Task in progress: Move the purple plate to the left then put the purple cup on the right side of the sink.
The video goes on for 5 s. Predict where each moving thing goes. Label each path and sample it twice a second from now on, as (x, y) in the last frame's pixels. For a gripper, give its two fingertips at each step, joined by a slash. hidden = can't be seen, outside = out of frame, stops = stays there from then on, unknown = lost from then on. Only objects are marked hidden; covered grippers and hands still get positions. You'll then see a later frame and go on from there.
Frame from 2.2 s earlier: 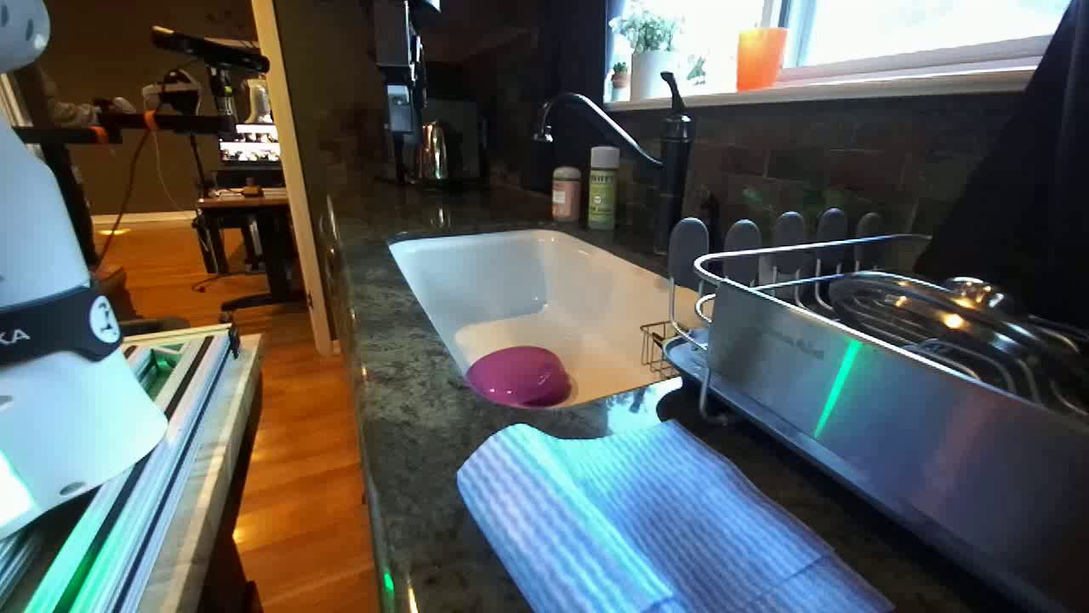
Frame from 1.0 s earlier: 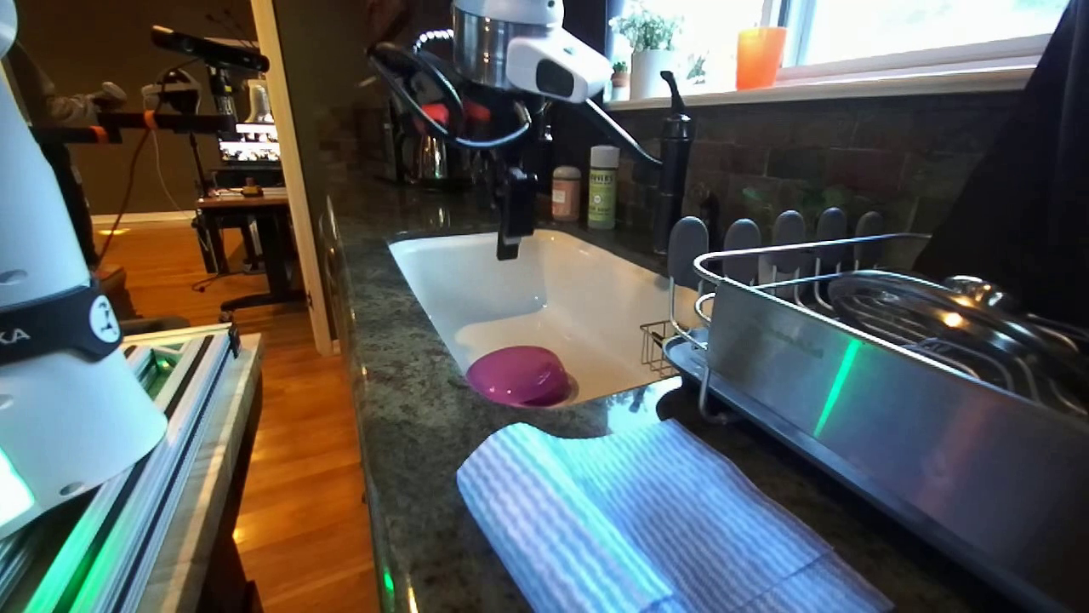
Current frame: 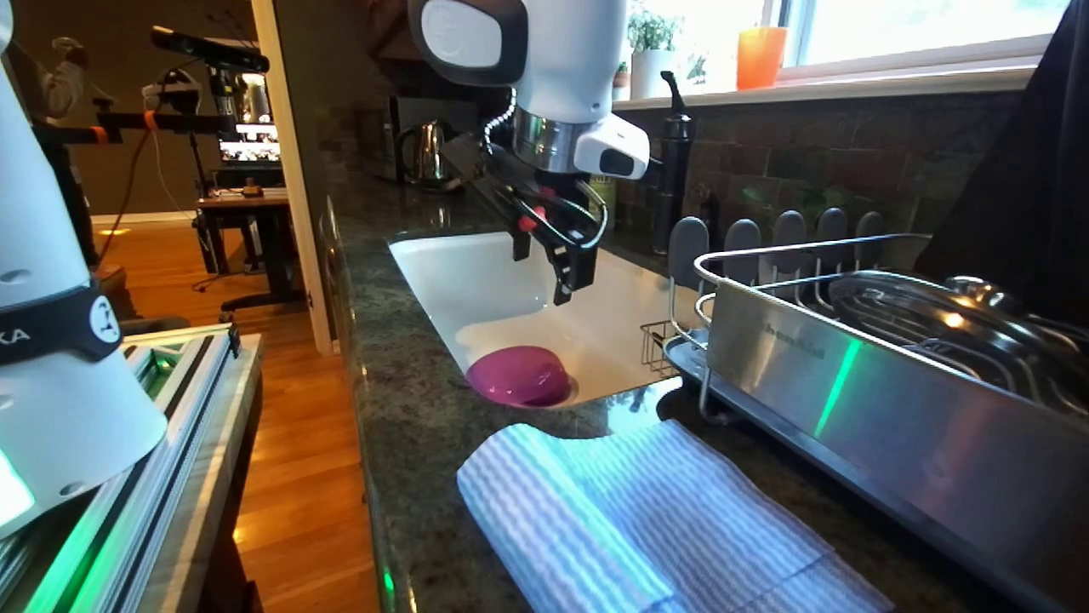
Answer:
purple plate: (517, 376) (517, 376) (517, 376) (517, 376) (516, 376) (510, 372) (492, 359) stops
gripper: (558, 301)/(520, 261) (559, 354)/(522, 314) (560, 359)/(525, 318) (554, 384)/(525, 344) (550, 397)/(523, 357) (550, 380)/(532, 353) (532, 339)/(527, 332) (510, 319)/(509, 317) (527, 359)/(511, 335) (534, 352)/(503, 322) (545, 349)/(509, 329)

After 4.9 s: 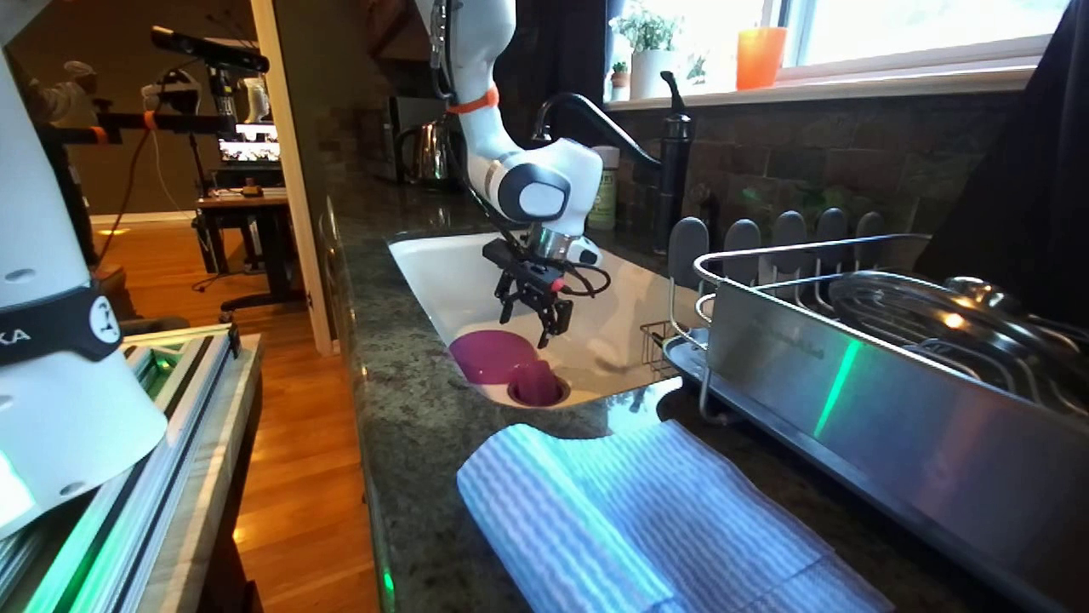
gripper: (541, 345)/(506, 323) (558, 365)/(520, 351) (565, 367)/(527, 354) (554, 367)/(517, 354) (554, 379)/(516, 365) (559, 381)/(521, 367) (565, 375)/(527, 360) (559, 370)/(525, 350) (557, 380)/(525, 358) (555, 385)/(532, 369) (556, 377)/(533, 362)

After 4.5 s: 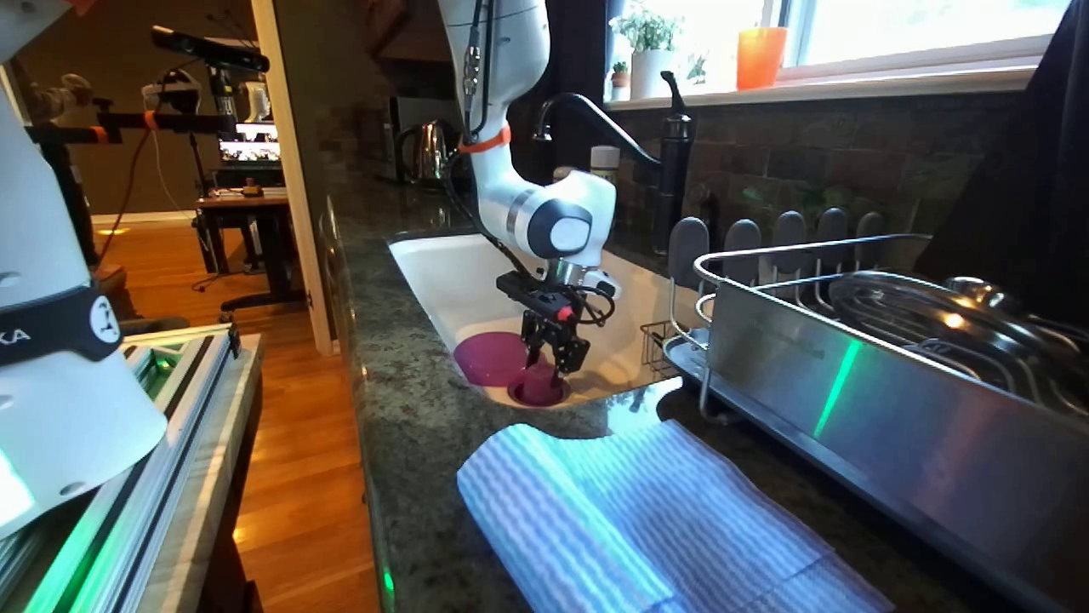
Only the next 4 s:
purple cup: (539, 381) (545, 364) (551, 347) (570, 354) (579, 390) (573, 421) stops
gripper: (555, 385)/(533, 369) (556, 375)/(533, 360) (565, 336)/(538, 319) (590, 345)/(561, 327) (596, 387)/(570, 366) (599, 420)/(568, 389) (616, 375)/(581, 348) (590, 316)/(551, 294) (553, 308)/(521, 276)

